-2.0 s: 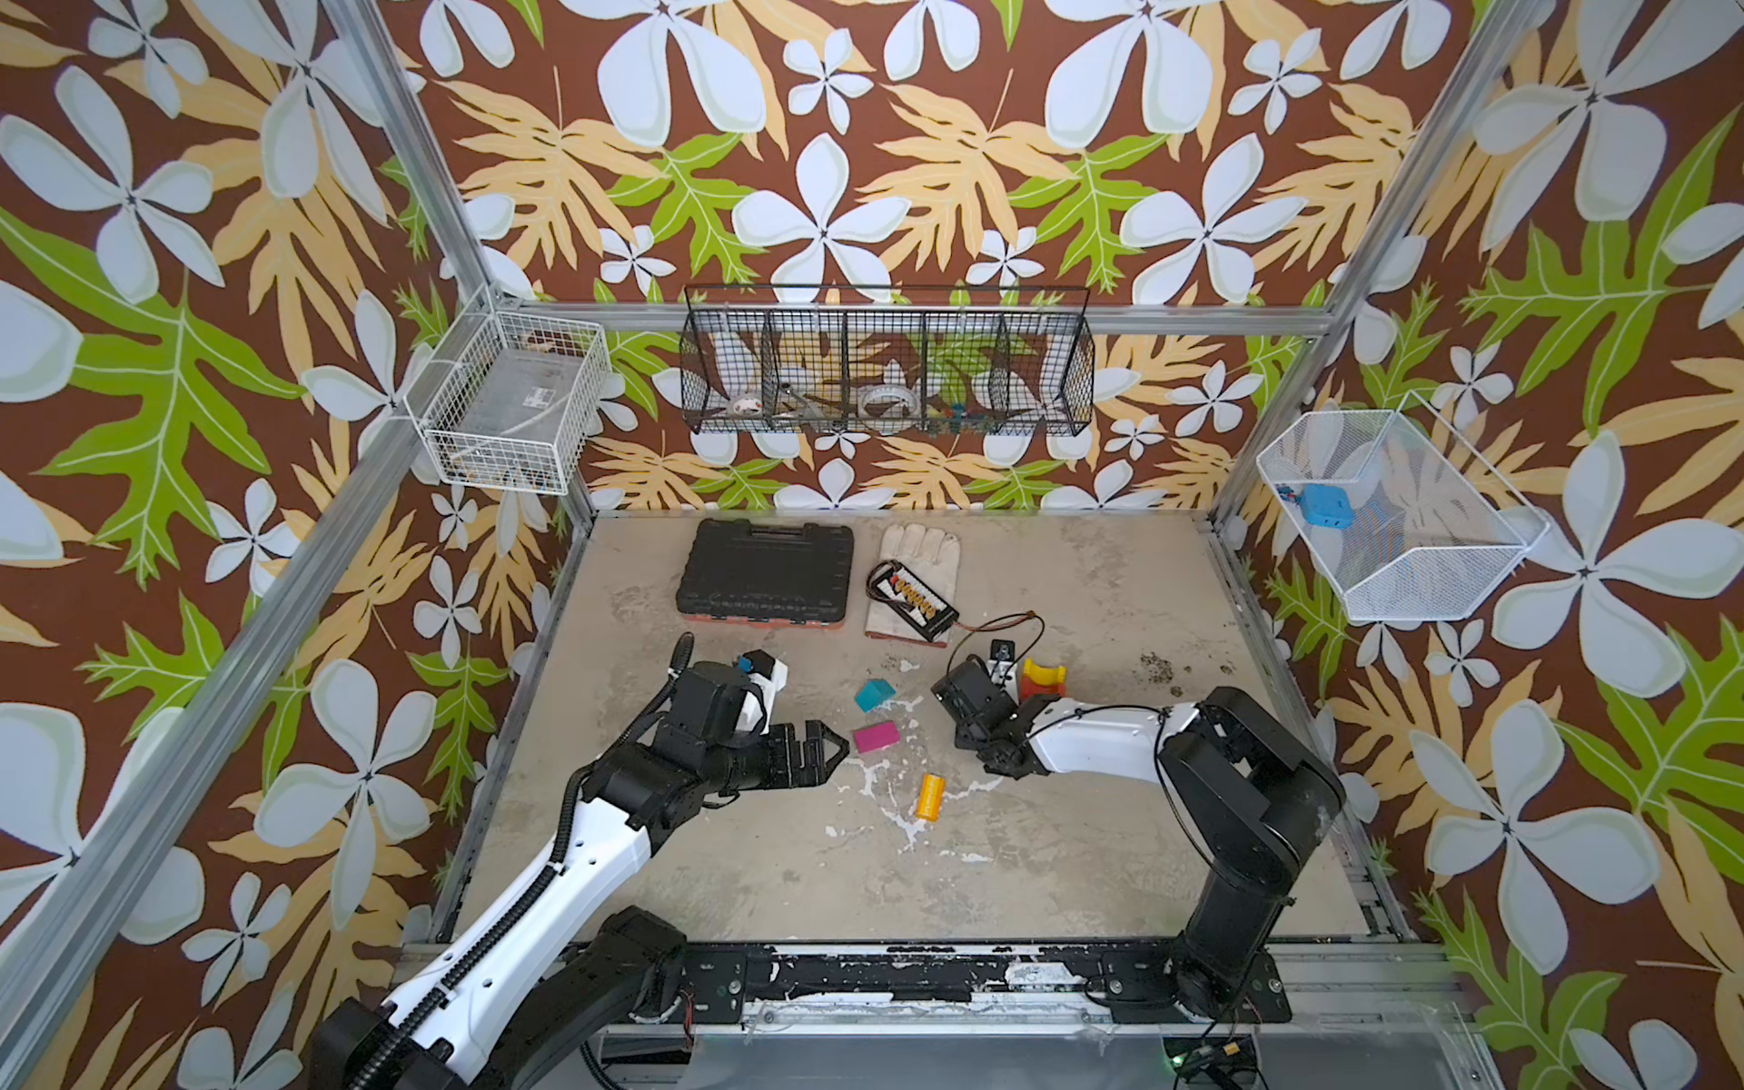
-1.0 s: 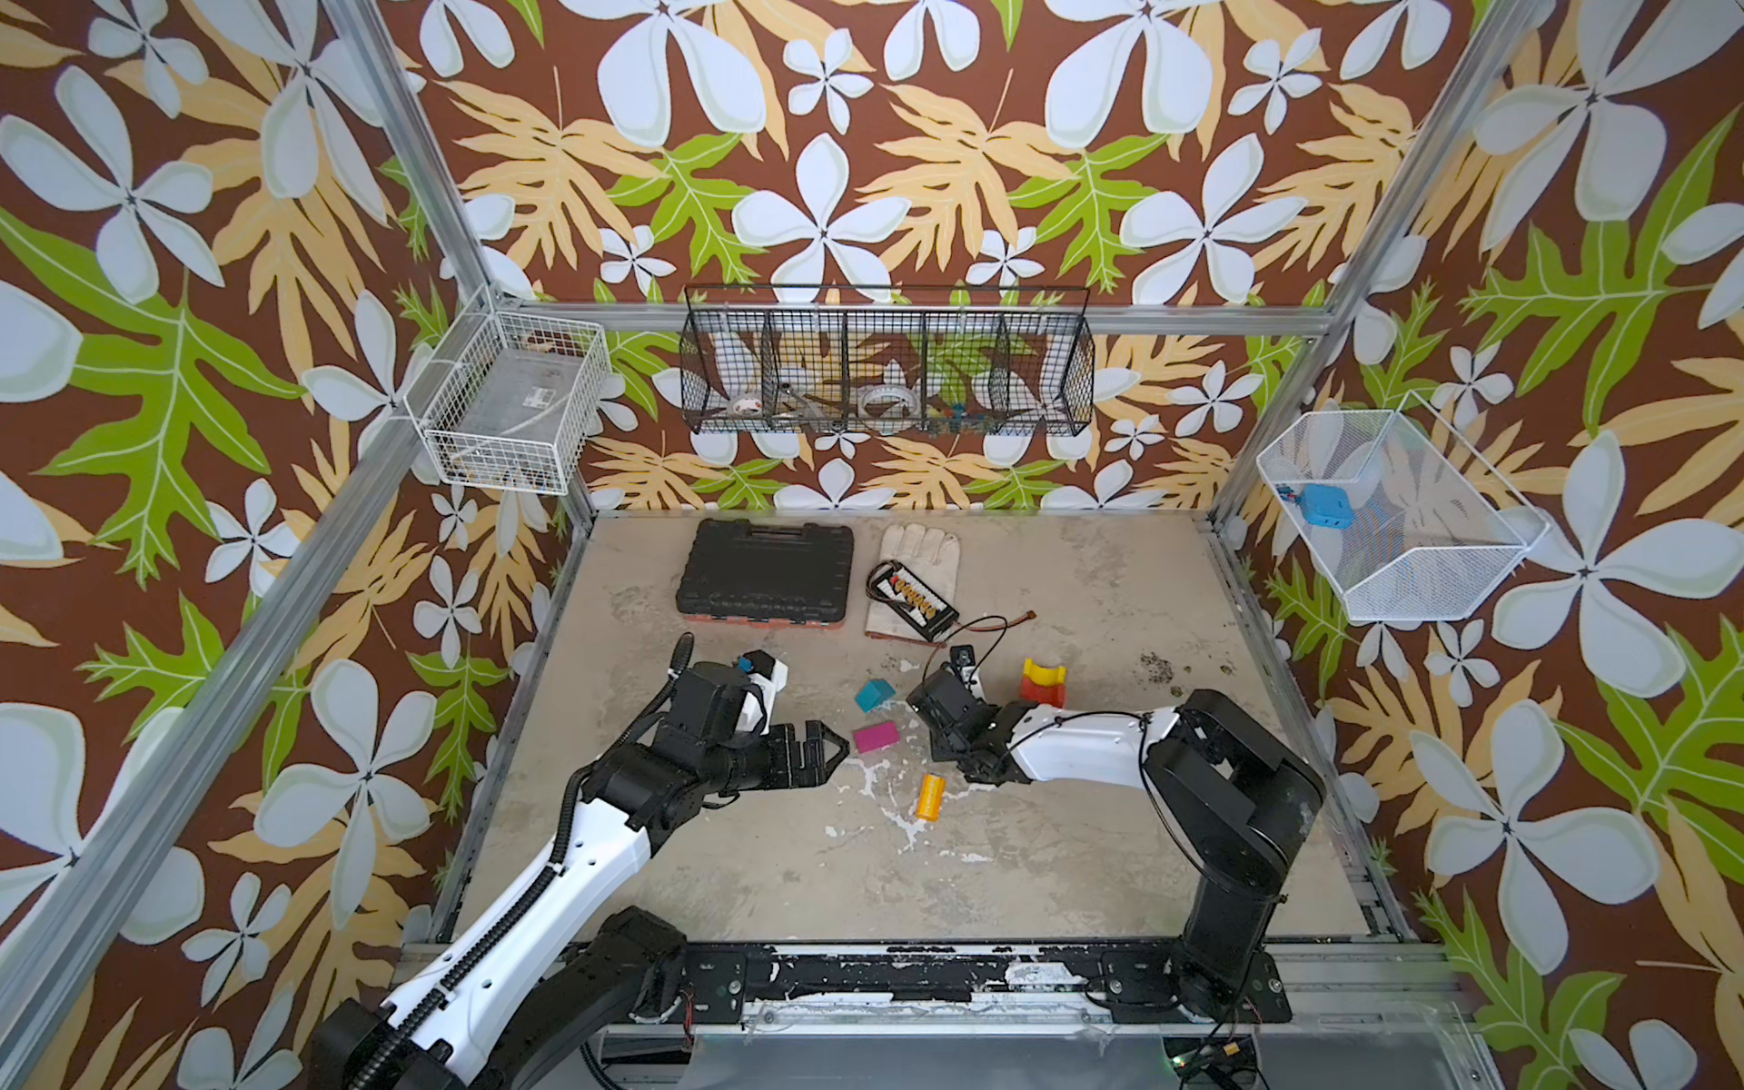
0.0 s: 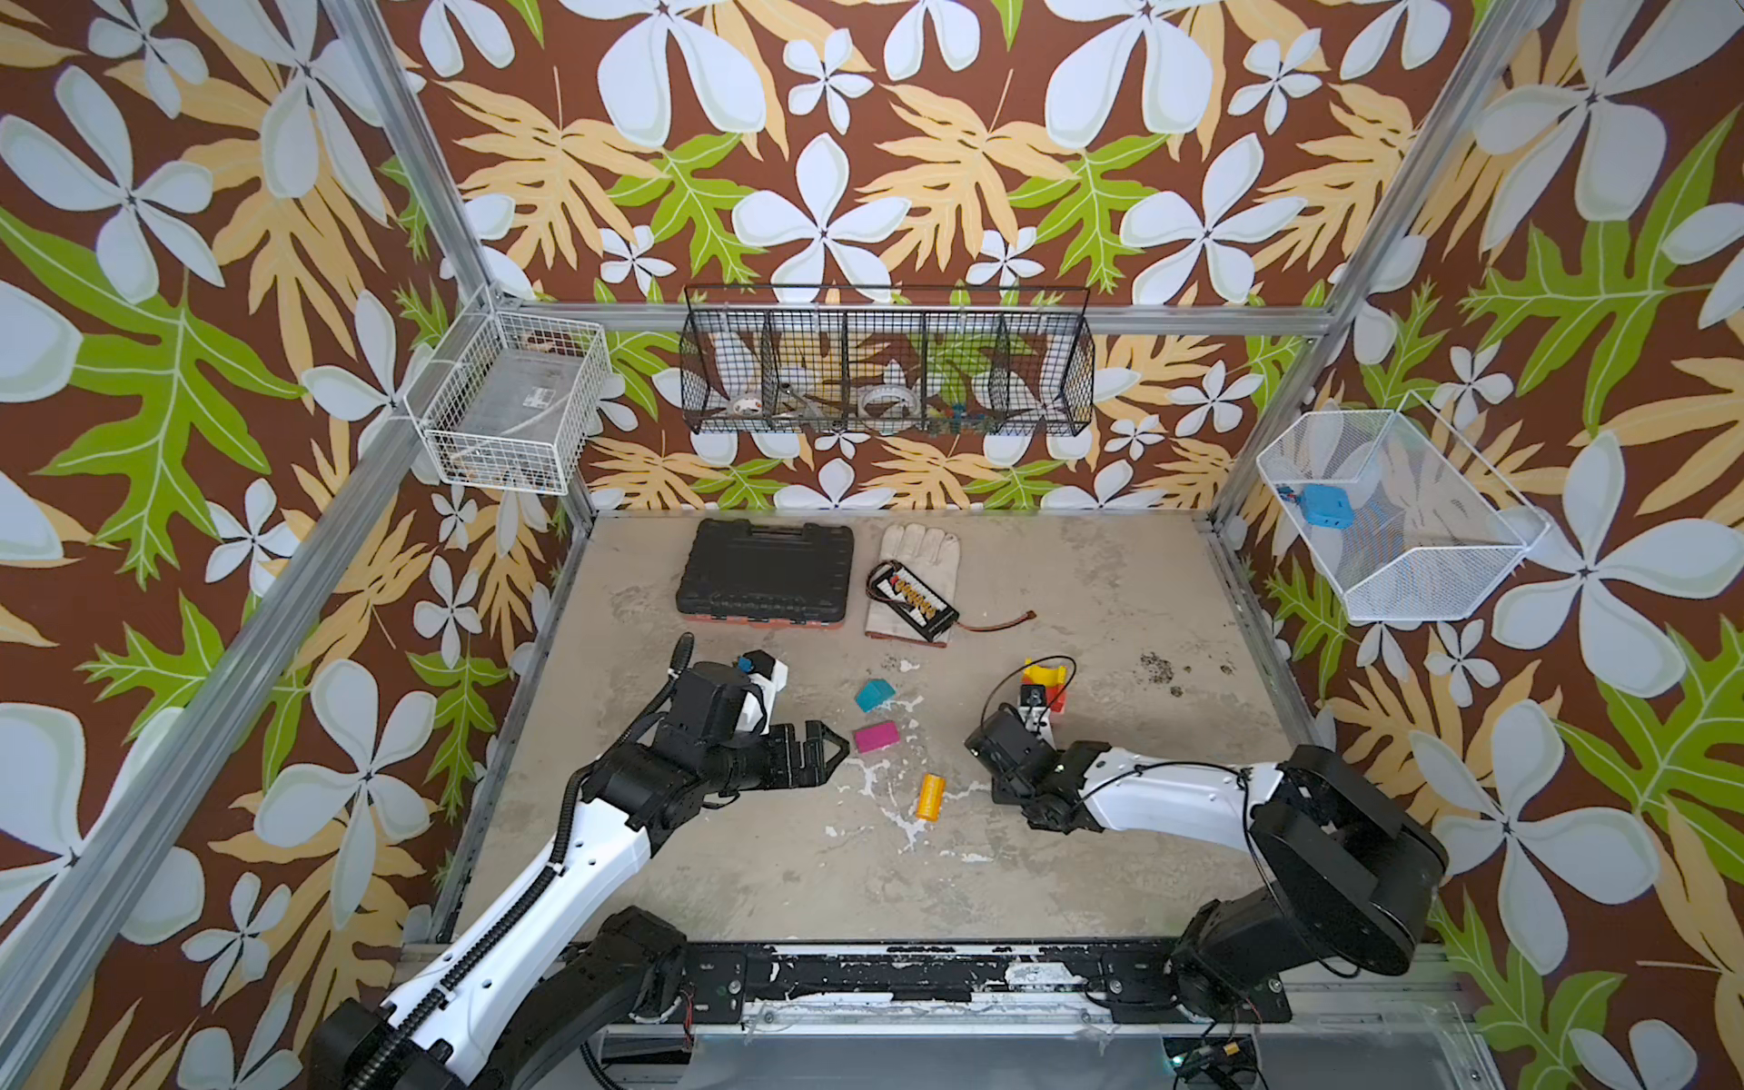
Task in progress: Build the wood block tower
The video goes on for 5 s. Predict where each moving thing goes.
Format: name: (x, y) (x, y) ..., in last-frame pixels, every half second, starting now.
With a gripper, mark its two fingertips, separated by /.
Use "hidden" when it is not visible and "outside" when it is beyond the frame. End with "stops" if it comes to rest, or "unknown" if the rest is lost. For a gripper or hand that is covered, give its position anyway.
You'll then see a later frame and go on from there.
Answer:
robot's right gripper: (1005, 766)/(1044, 767) (1020, 756)/(1058, 762) (982, 751)/(1043, 762) (966, 728)/(1026, 744) (988, 730)/(1047, 750) (994, 742)/(1047, 763) (1007, 749)/(1059, 769) (1011, 740)/(1059, 758) (1014, 744)/(1053, 759) (1016, 746)/(1053, 758) (1055, 664)/(1096, 674)

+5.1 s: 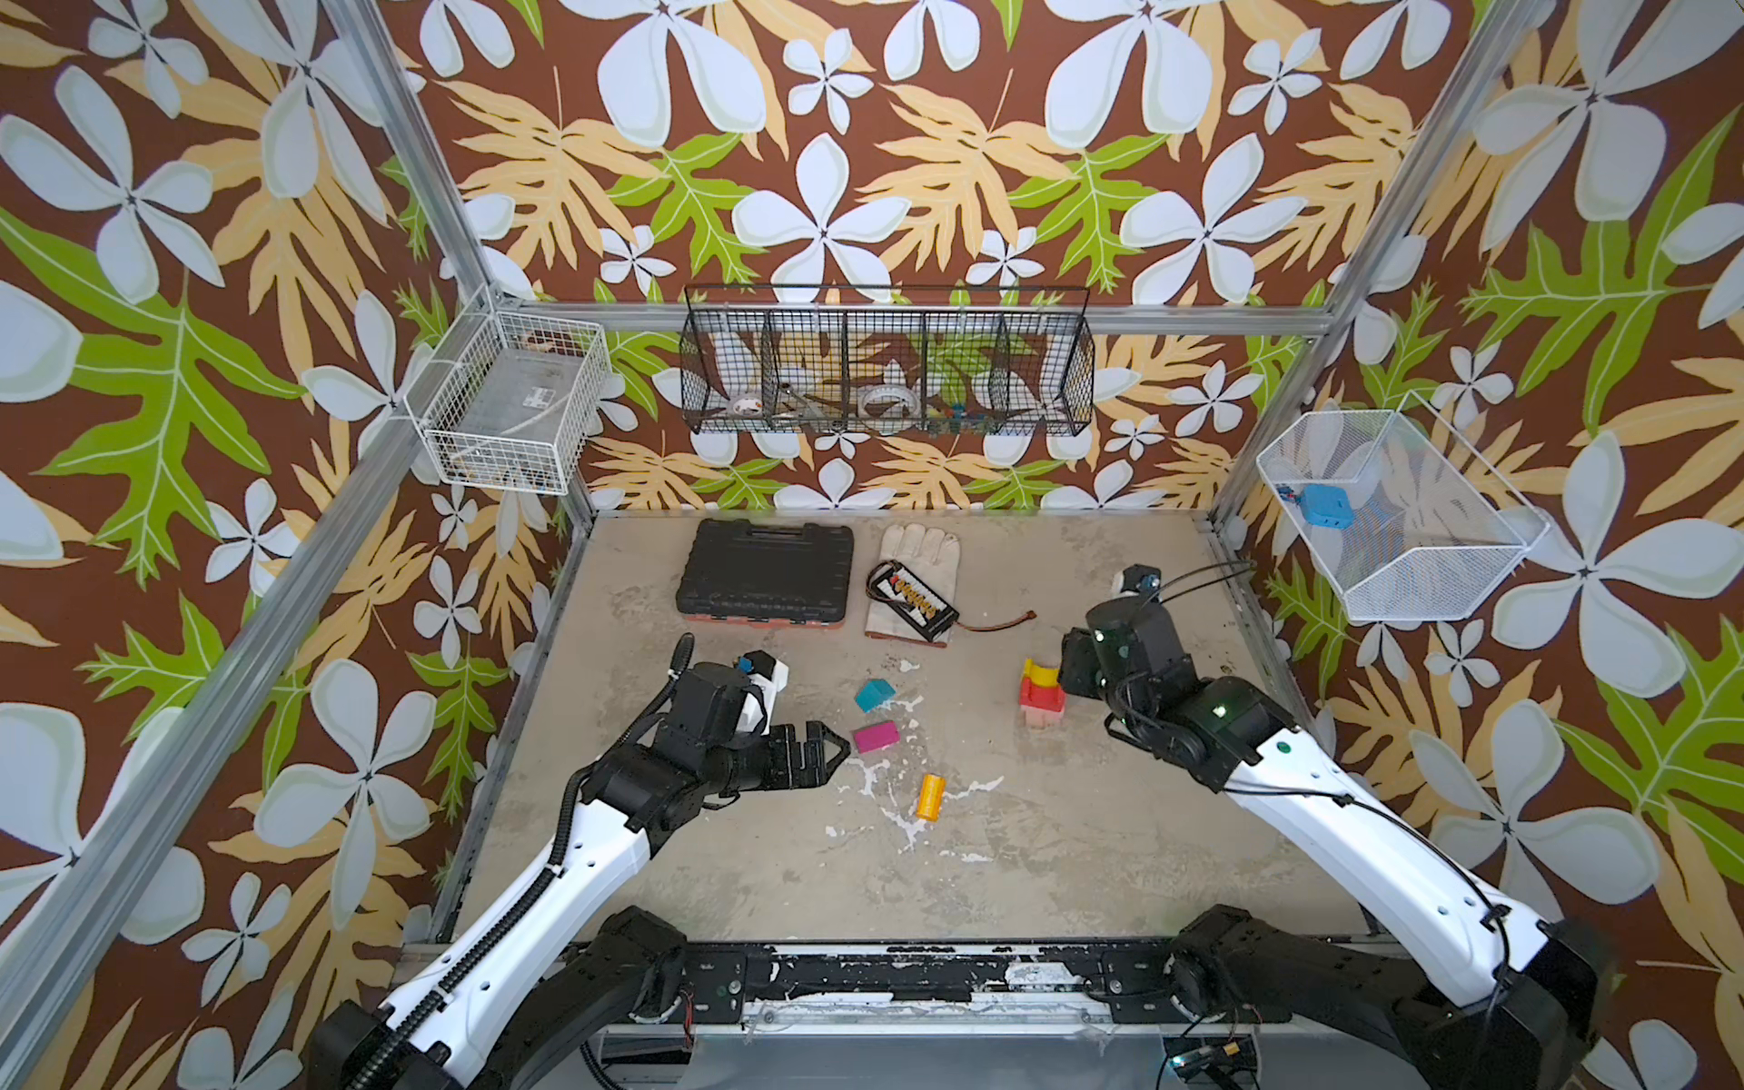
robot's right gripper: (1066, 641)/(1107, 649) (1052, 626)/(1090, 632) (1043, 651)/(1081, 655) (1034, 649)/(1071, 655) (1026, 653)/(1063, 659) (1026, 654)/(1062, 660) (1025, 656)/(1061, 661) (1023, 655)/(1064, 662) (1024, 655)/(1066, 662) (1024, 646)/(1074, 654) (940, 713)/(1007, 703)

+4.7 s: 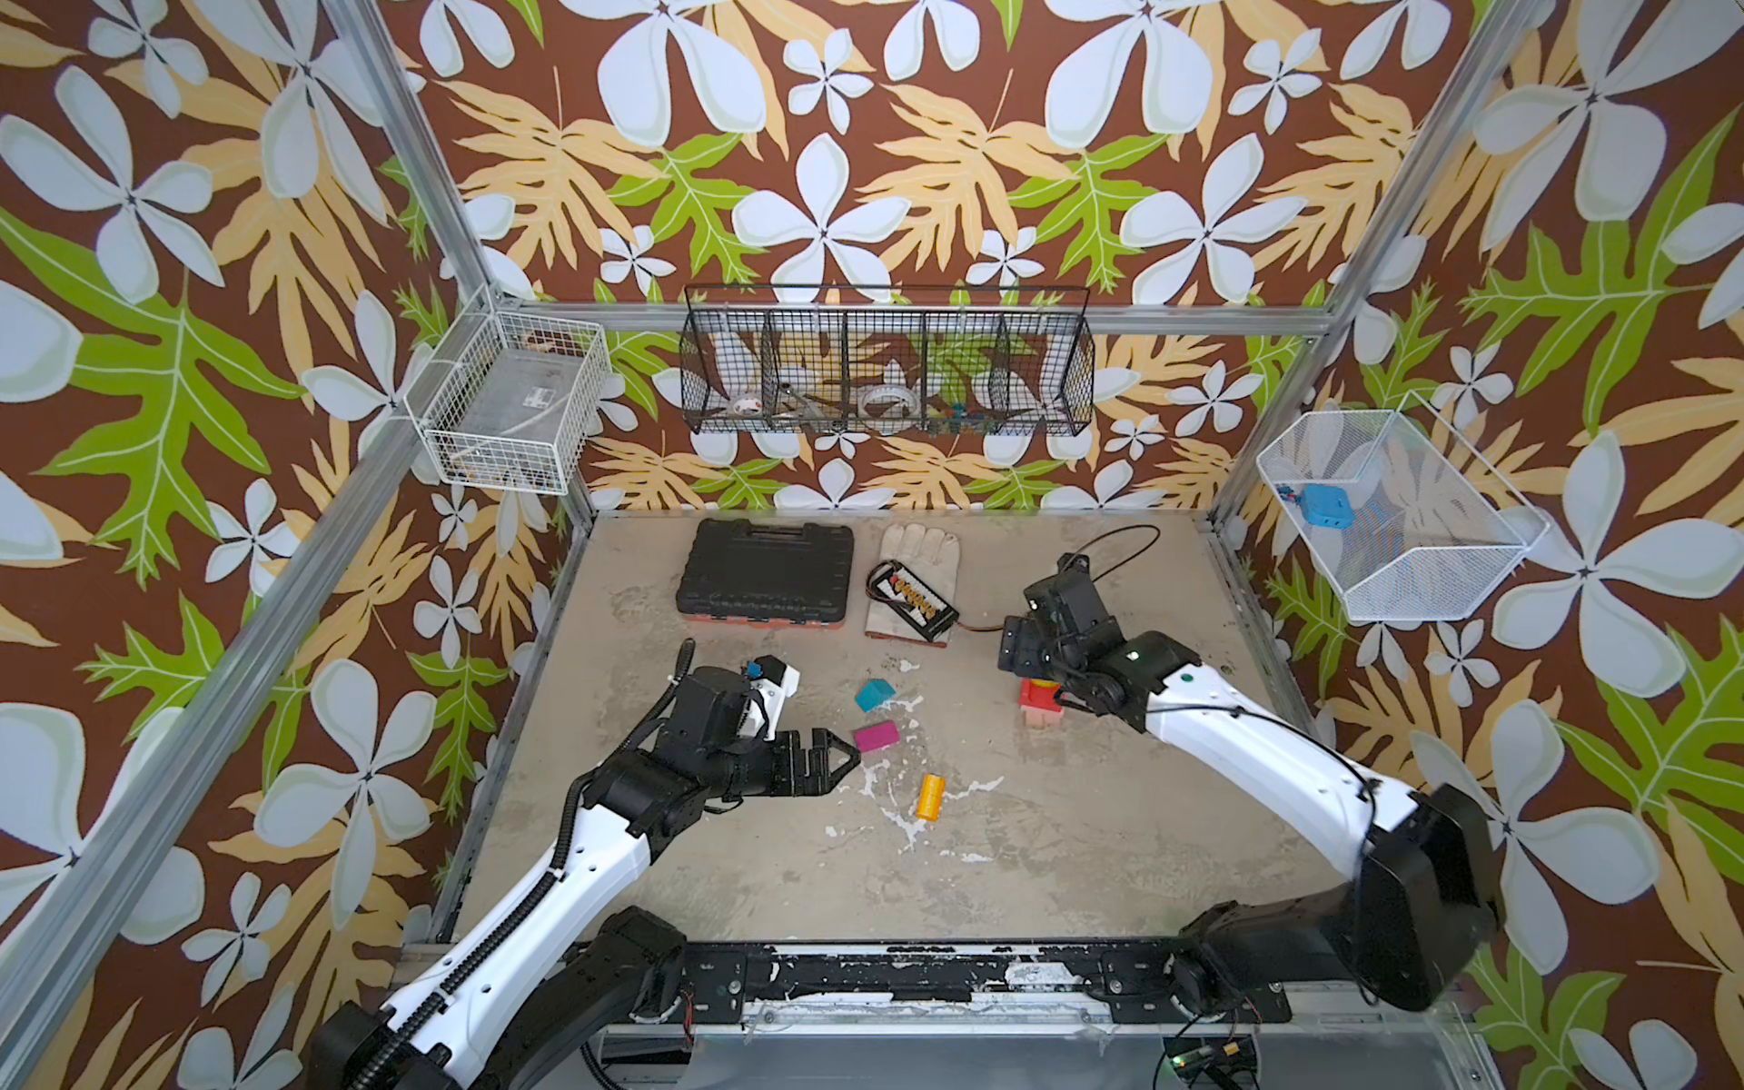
robot's right gripper: (1006, 637)/(1068, 645) (939, 762)/(1003, 750) (905, 797)/(962, 780) (935, 810)/(992, 795) (966, 805)/(1026, 796) (969, 800)/(1038, 797) (931, 789)/(998, 787) (937, 792)/(995, 789) (937, 785)/(977, 783) (949, 778)/(986, 777) (1004, 727)/(1044, 730)

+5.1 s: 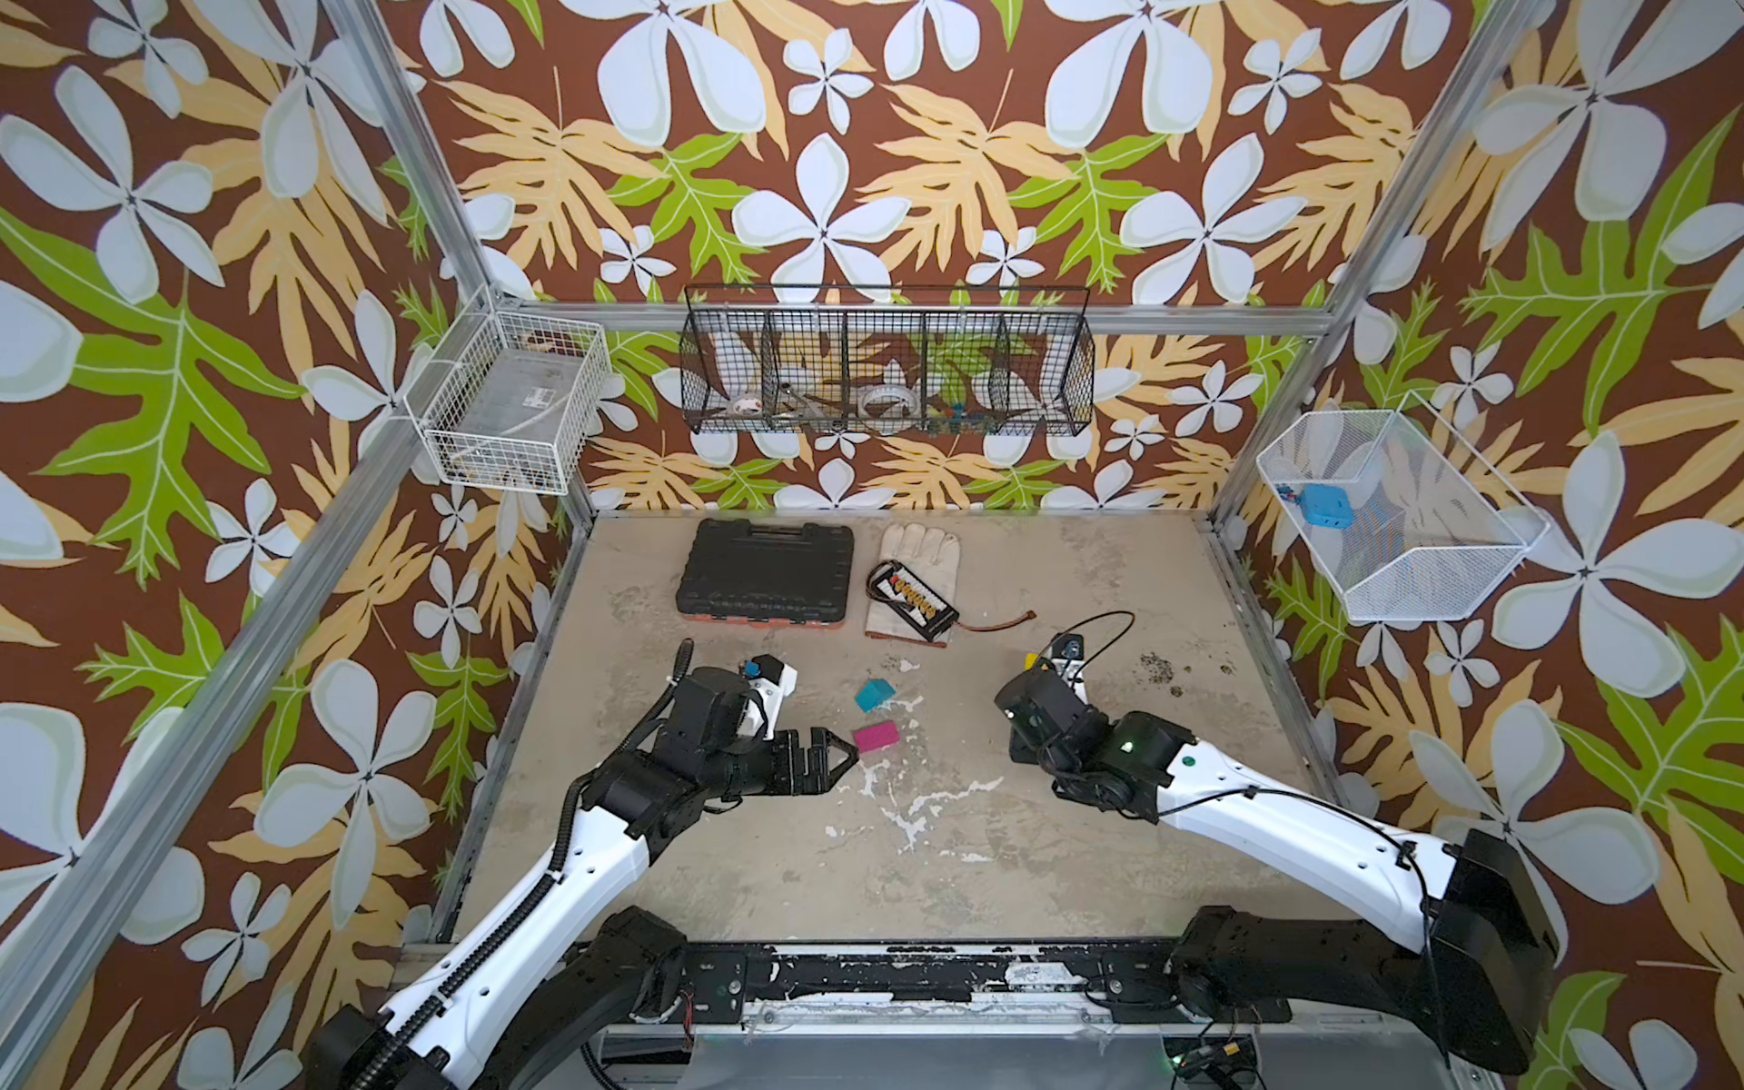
robot's right gripper: (1020, 714)/(1059, 718) (1051, 680)/(1089, 686) (1030, 674)/(1066, 679) (1024, 677)/(1059, 682) (1026, 681)/(1062, 686) (1020, 682)/(1064, 688) (1020, 682)/(1066, 687) (1023, 681)/(1064, 686) (1022, 679)/(1065, 685) (1025, 664)/(1086, 675) (896, 728)/(959, 718)

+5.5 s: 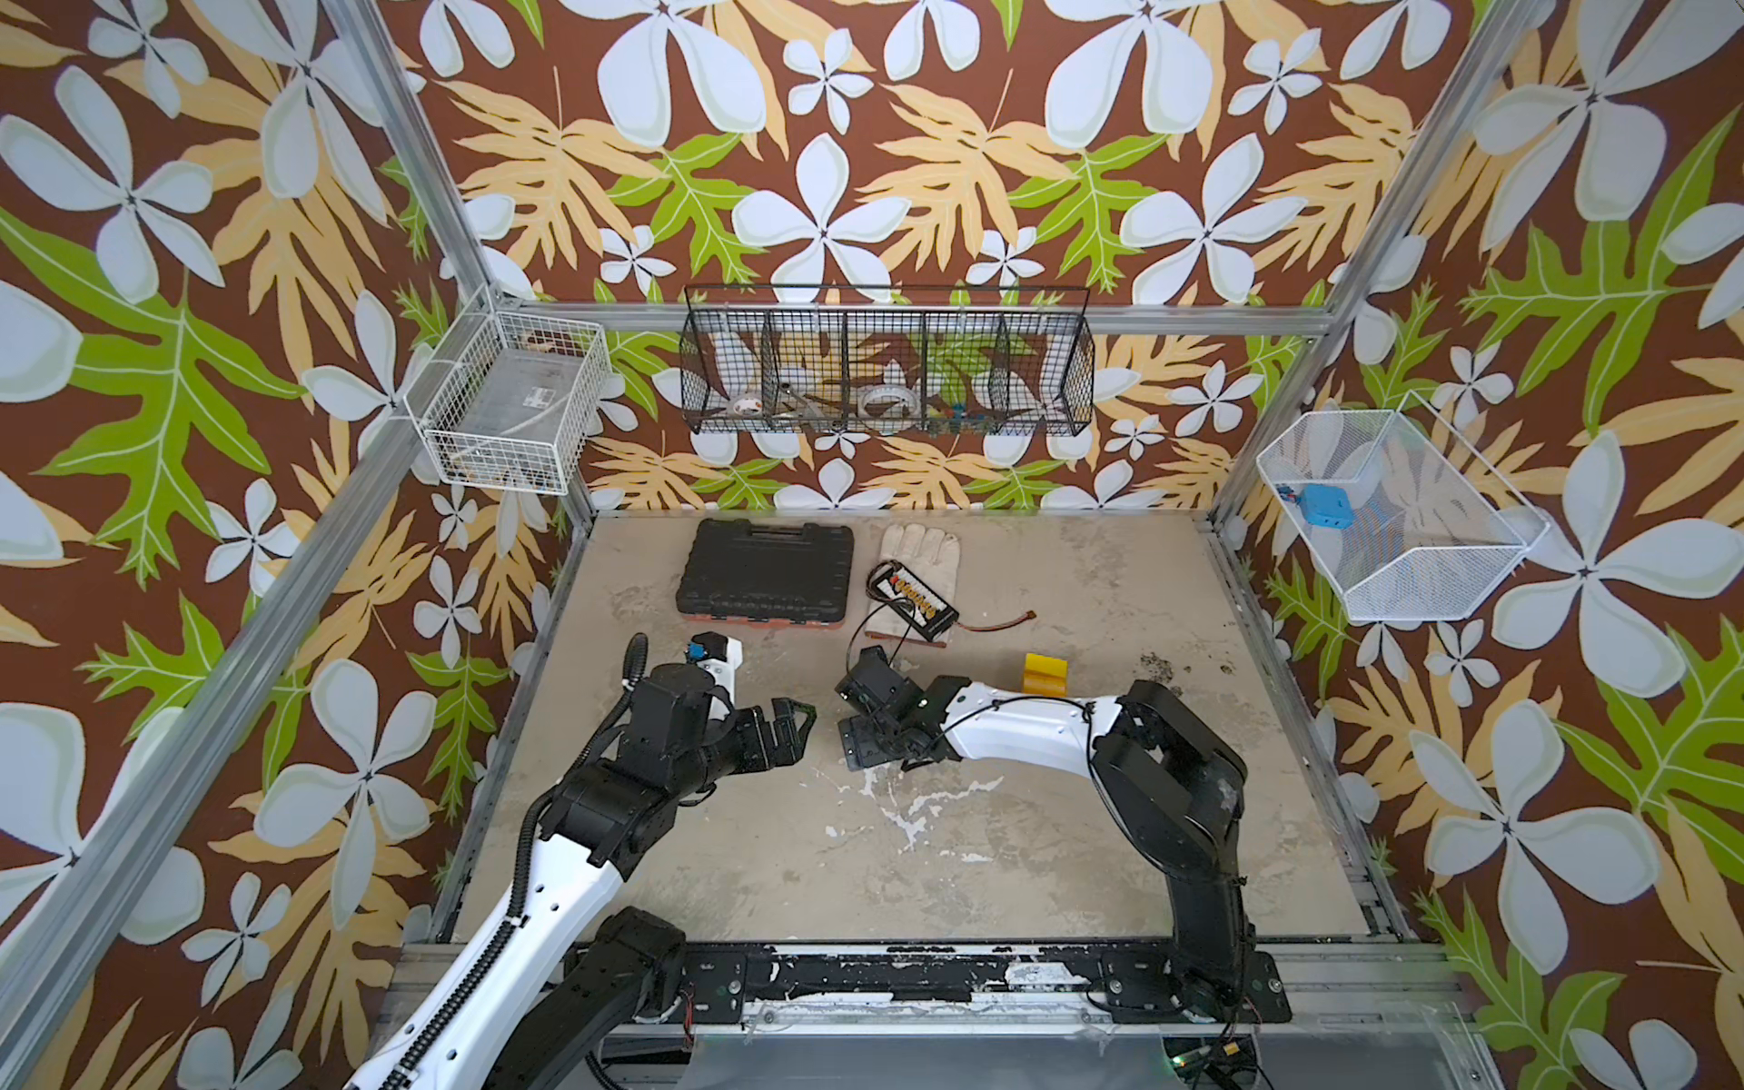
robot's right gripper: (850, 744)/(903, 729) (853, 742)/(898, 728) (866, 747)/(901, 737) (902, 711)/(940, 706) (1014, 663)/(1055, 672) (1041, 659)/(1080, 672) (1028, 657)/(1066, 667) (1029, 663)/(1067, 672) (1027, 662)/(1068, 673) (1026, 655)/(1078, 669) (975, 645)/(1047, 651)

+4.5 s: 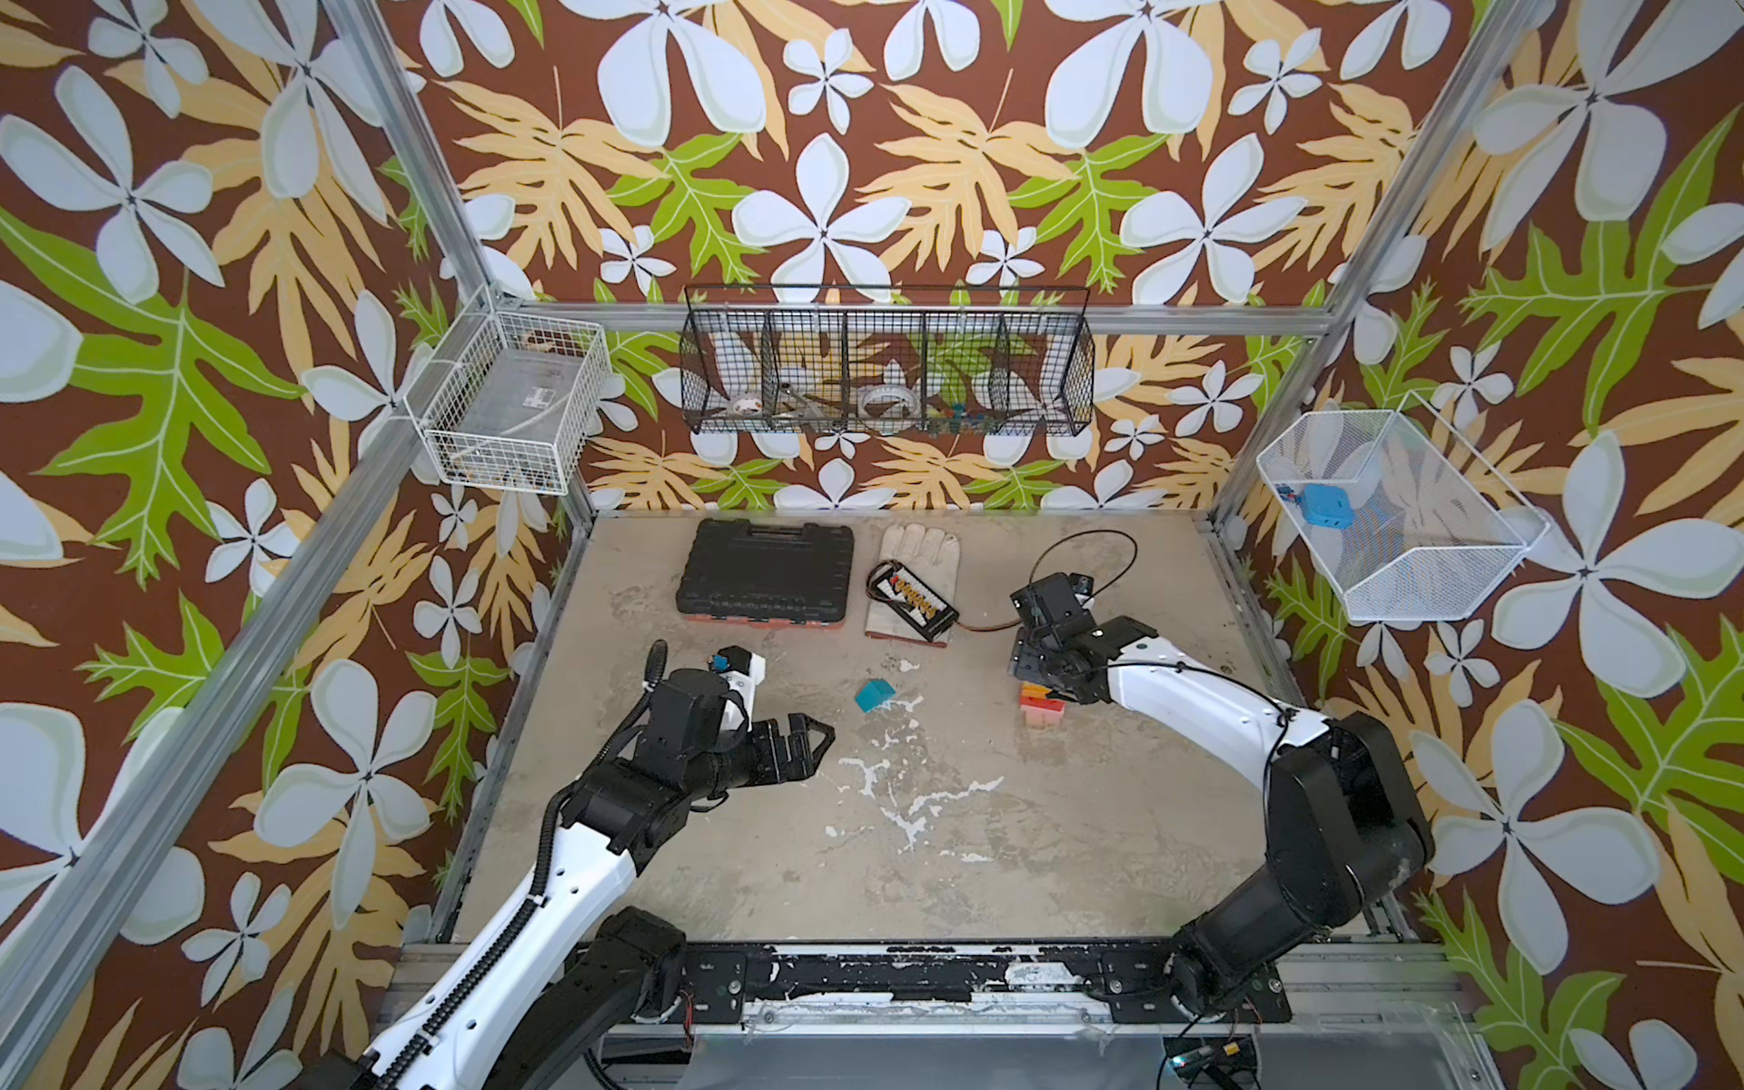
teal block: (872, 695) (872, 695) (872, 695) (872, 695) hidden hidden hidden hidden hidden (993, 613) (1025, 631)
robot's right gripper: (1025, 656)/(1077, 670) (986, 643)/(1058, 652) (878, 671)/(939, 662) (852, 678)/(908, 670) (887, 695)/(940, 687) (899, 703)/(933, 699) (909, 703)/(918, 702) (928, 656)/(943, 655) (996, 590)/(1012, 583) (961, 577)/(966, 560) (1023, 639)/(1023, 625)

